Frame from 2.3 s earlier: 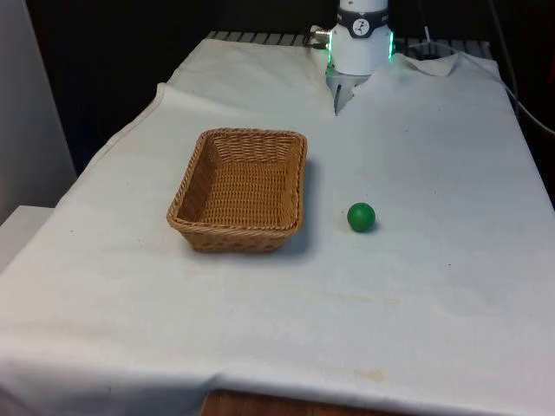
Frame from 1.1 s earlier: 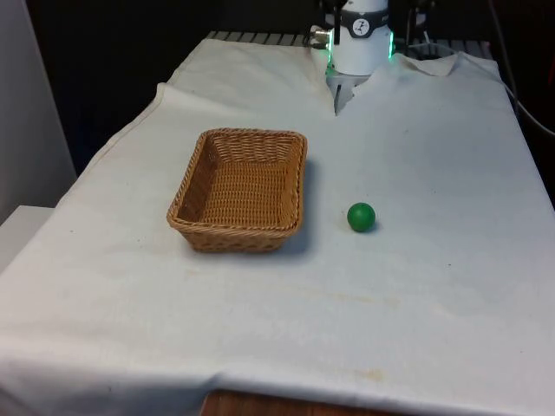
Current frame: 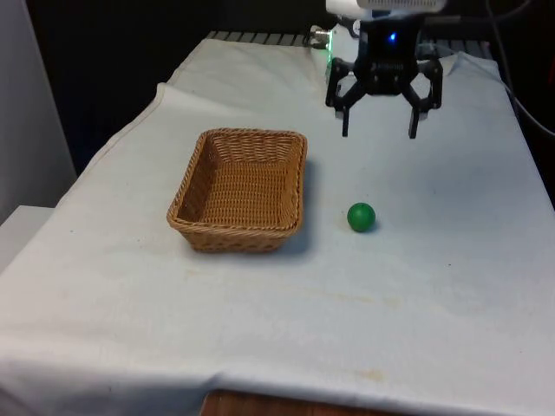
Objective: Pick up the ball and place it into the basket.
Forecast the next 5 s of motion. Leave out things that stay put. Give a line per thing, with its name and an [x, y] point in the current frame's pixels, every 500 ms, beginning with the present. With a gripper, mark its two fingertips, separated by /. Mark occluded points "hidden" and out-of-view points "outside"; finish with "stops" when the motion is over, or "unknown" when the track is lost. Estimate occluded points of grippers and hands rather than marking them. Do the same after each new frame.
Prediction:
green ball: [361, 217] [361, 217] [361, 217] [361, 217] [361, 217] [362, 215] [363, 195] [363, 164] [359, 127] [347, 97] [327, 95]
black two-finger gripper: [345, 135]/[412, 137] [344, 167]/[408, 171] [341, 198]/[403, 202] [336, 218]/[397, 222] [341, 222]/[388, 224] [345, 222]/[379, 224] [345, 203]/[379, 205] [344, 174]/[380, 175] [340, 137]/[377, 138] [328, 109]/[366, 109] [308, 106]/[346, 107]

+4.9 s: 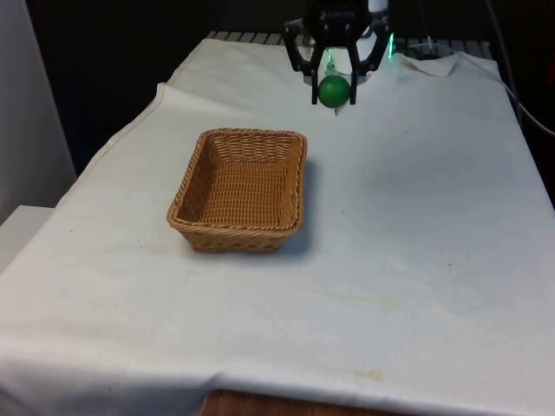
green ball: [334, 91] [301, 109] [268, 127] [251, 145] [248, 157] [253, 169] [259, 182] [265, 194] [268, 194] stops
black two-finger gripper: [314, 103]/[353, 103] [282, 120]/[319, 120] [251, 136]/[286, 138] [234, 154]/[268, 156] [232, 165]/[265, 168] [229, 173]/[269, 177] [225, 180]/[275, 185] [222, 187]/[280, 193] [222, 162]/[281, 166] [221, 137]/[283, 139] [239, 125]/[302, 126]

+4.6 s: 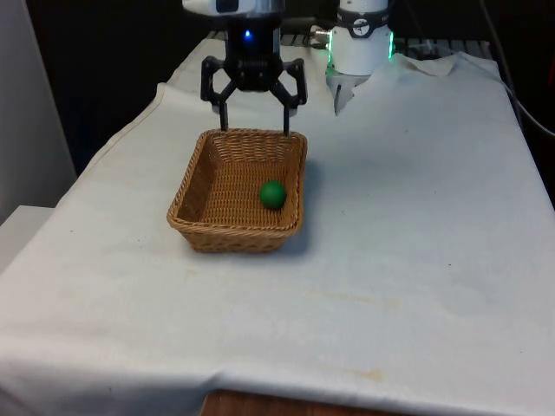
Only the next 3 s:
black two-finger gripper: [225, 130]/[286, 134] [243, 124]/[306, 124] [261, 120]/[326, 117] [284, 123]/[347, 118] [303, 121]/[366, 113] [311, 108]/[375, 99] [310, 98]/[376, 89]

